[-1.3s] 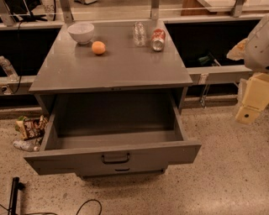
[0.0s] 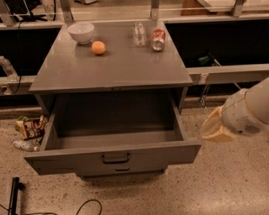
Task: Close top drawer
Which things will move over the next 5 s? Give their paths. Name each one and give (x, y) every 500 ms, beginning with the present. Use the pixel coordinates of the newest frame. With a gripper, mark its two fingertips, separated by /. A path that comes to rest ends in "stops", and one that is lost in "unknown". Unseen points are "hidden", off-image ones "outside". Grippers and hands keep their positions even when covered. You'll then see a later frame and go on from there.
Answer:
gray top drawer: (114, 132) (114, 132) (114, 132) (114, 132) (114, 132) (114, 131) (114, 128) (114, 121) (114, 114) (114, 111) (114, 107)
robot gripper: (202, 128)/(203, 137) (187, 136)/(189, 144) (174, 139)/(175, 147) (171, 144)/(172, 151) (168, 149)/(169, 155) (162, 156)/(164, 161) (159, 155)/(160, 159) (161, 147)/(162, 152) (161, 138)/(162, 143) (161, 133)/(162, 138) (161, 128)/(162, 133)

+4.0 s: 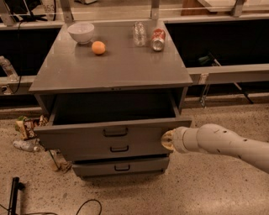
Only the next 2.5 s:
gray top drawer: (114, 114) (114, 111) (114, 107) (114, 104) stops
robot gripper: (161, 138)/(162, 143) (161, 133)/(162, 138) (161, 128)/(162, 133) (161, 125)/(162, 130) (162, 127)/(163, 132) (163, 128)/(163, 133)

